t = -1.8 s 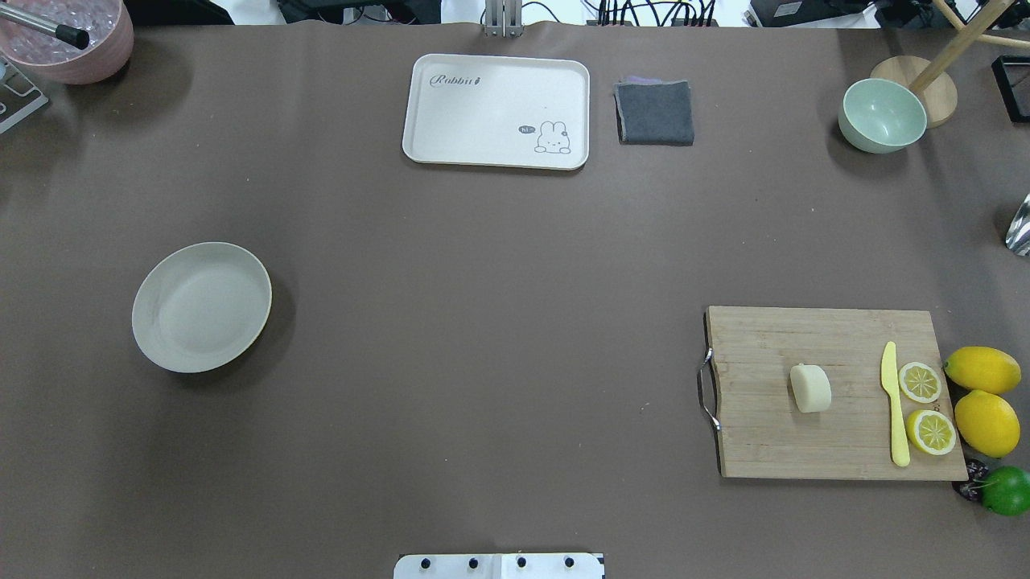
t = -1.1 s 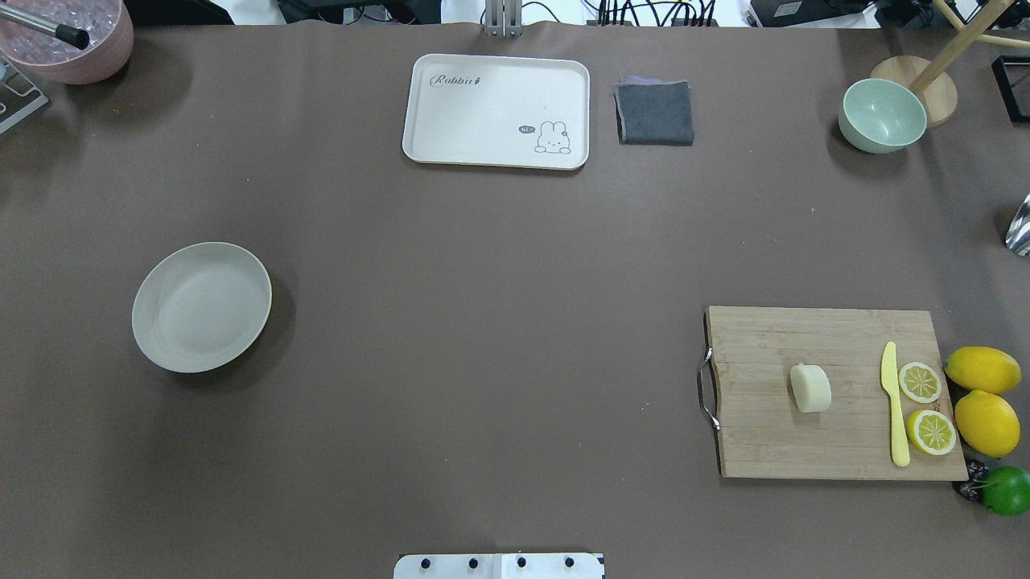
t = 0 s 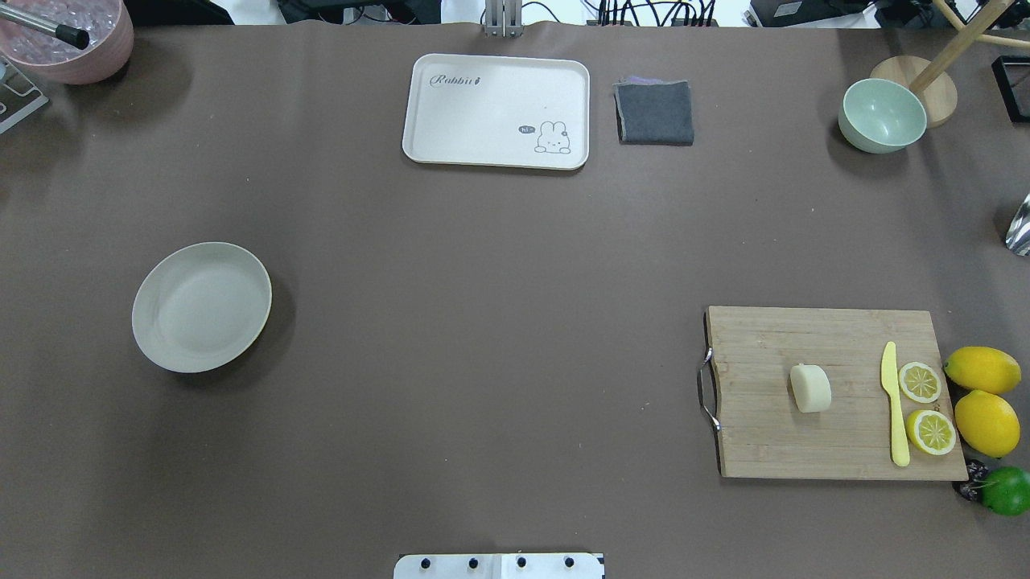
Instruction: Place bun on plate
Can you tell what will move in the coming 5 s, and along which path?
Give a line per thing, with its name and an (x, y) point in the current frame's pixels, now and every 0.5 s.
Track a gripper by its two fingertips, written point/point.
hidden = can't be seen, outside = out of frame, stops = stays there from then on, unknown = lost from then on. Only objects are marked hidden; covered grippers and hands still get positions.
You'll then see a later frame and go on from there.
round cream plate: (201, 307) (201, 307) (201, 307) (201, 307) (201, 307) (201, 307) (201, 307) (209, 308) (219, 305) (218, 282) (268, 238)
robot's left gripper: outside outside outside outside outside/(3, 187) (69, 250)/(123, 250) (116, 287)/(164, 290) (138, 295)/(164, 297) (151, 293)/(153, 293) (138, 276)/(140, 276) (187, 240)/(189, 240)
robot's right gripper: outside outside outside outside outside outside (986, 180)/outside (903, 197)/(960, 196) (893, 229)/(950, 227) (888, 240)/(947, 240) (824, 267)/(886, 267)

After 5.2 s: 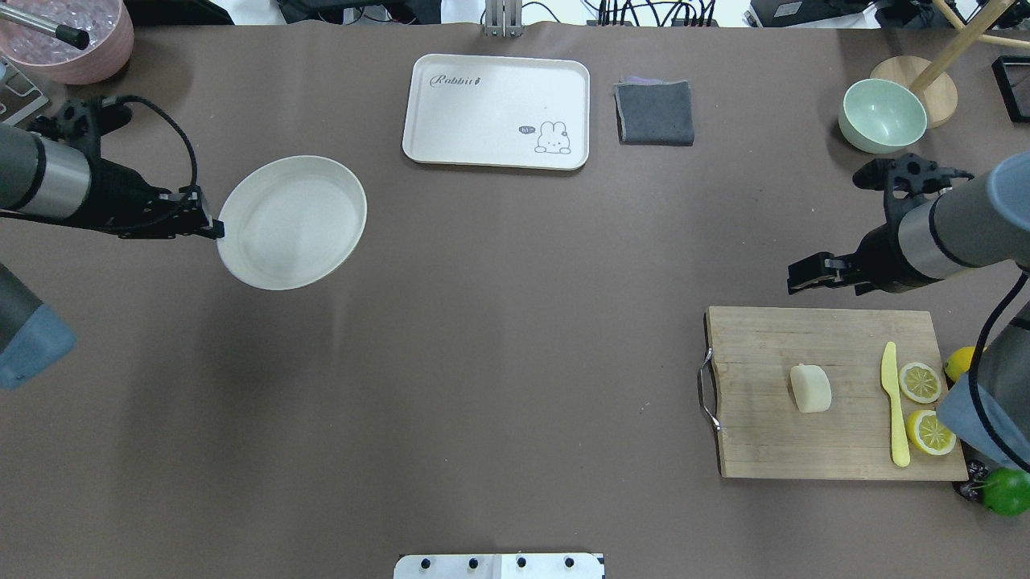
round cream plate: (291, 222) (421, 237) (476, 292) (496, 325) stops
white steamed bun: (811, 388) (811, 388) (811, 388) (811, 388) (811, 388) (811, 388) (810, 383) (788, 368) (695, 352) (605, 339) (534, 334)
robot's left gripper: (218, 233)/(219, 232) (349, 250)/(351, 249) (405, 305)/(407, 305) (424, 341)/(426, 340) (401, 342)/(437, 332) (388, 343)/(444, 326) (388, 336)/(444, 318) (359, 296)/(416, 284) (264, 235)/(324, 231) (160, 191)/(224, 195) (110, 182)/(176, 184)
robot's right gripper: (795, 285)/(856, 286) (761, 331)/(822, 331) (793, 357)/(855, 356) (809, 369)/(871, 367) (789, 378)/(850, 375) (780, 385)/(839, 382) (796, 381)/(820, 380) (788, 360)/(798, 360) (692, 331)/(699, 331) (574, 335)/(581, 335) (525, 326)/(531, 326)

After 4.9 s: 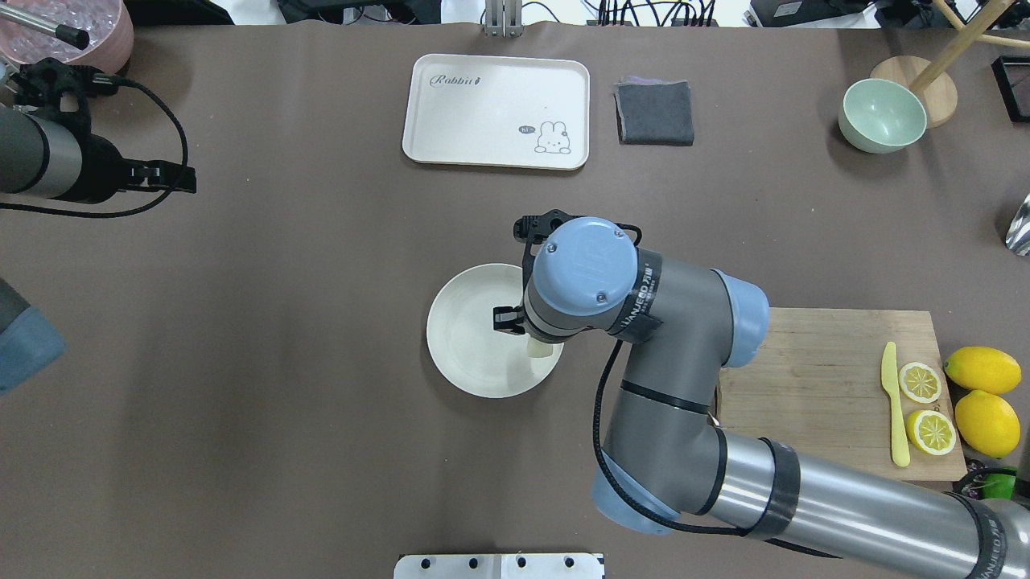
white steamed bun: (539, 335) (517, 332) (501, 331) (488, 333) stops
robot's left gripper: (117, 182)/(183, 184) (88, 193)/(155, 195) (76, 196)/(142, 199) (72, 199)/(139, 201) (59, 215)/(126, 218) outside outside outside outside stops
robot's right gripper: (531, 328)/(538, 328) (517, 327)/(523, 327) (491, 328)/(512, 328) (469, 325)/(525, 327) (502, 294)/(566, 298) (672, 249)/(744, 245) (881, 209)/(952, 195) (1013, 196)/outside outside outside outside

